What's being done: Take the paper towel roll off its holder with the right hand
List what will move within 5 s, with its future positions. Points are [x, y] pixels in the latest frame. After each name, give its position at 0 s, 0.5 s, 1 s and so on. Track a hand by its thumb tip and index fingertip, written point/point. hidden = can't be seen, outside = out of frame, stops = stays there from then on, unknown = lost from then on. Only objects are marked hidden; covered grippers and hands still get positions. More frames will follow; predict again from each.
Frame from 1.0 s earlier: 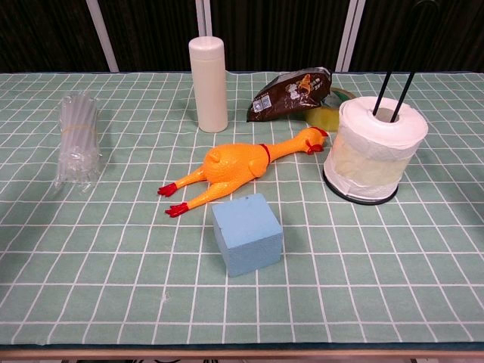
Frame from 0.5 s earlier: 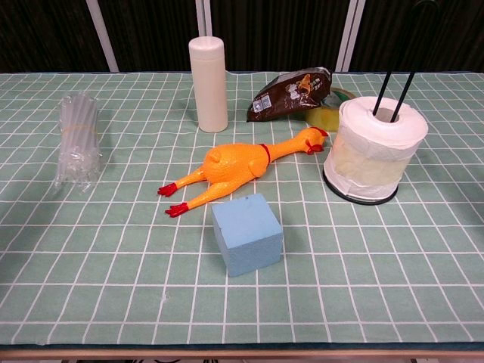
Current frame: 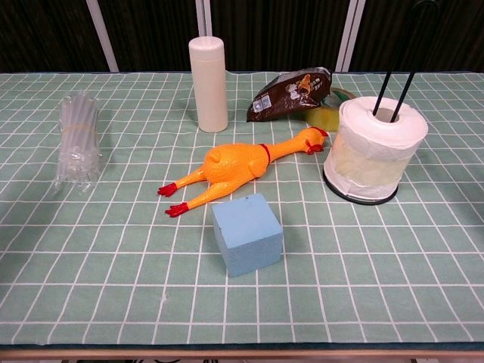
white paper towel roll: [374, 147] [374, 147] [374, 147] [374, 147] [374, 147] [374, 147] [368, 146] [369, 144] [377, 101] [408, 11] hidden
black wire paper towel holder: [380, 119] [380, 119] [380, 119] [380, 119] [380, 119] [380, 119] [374, 118] [374, 117] [368, 115] [374, 106] [377, 109]
right black robot hand: outside outside [459, 185]/[482, 121] [428, 183]/[454, 125] [398, 174]/[427, 122] [375, 165]/[405, 114] [360, 161]/[387, 111] [361, 156]/[387, 107] [370, 114]/[399, 65] outside outside

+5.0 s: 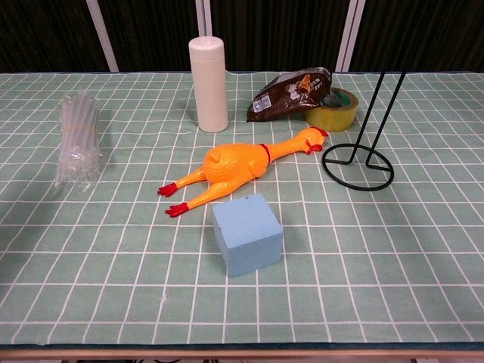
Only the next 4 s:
white paper towel roll: hidden hidden hidden [470, 147] [448, 167] [442, 188] [445, 204] [451, 207] [451, 207]
right black robot hand: outside outside outside outside [468, 188]/[481, 128] [459, 208]/[474, 146] [467, 225]/[481, 161] outside outside

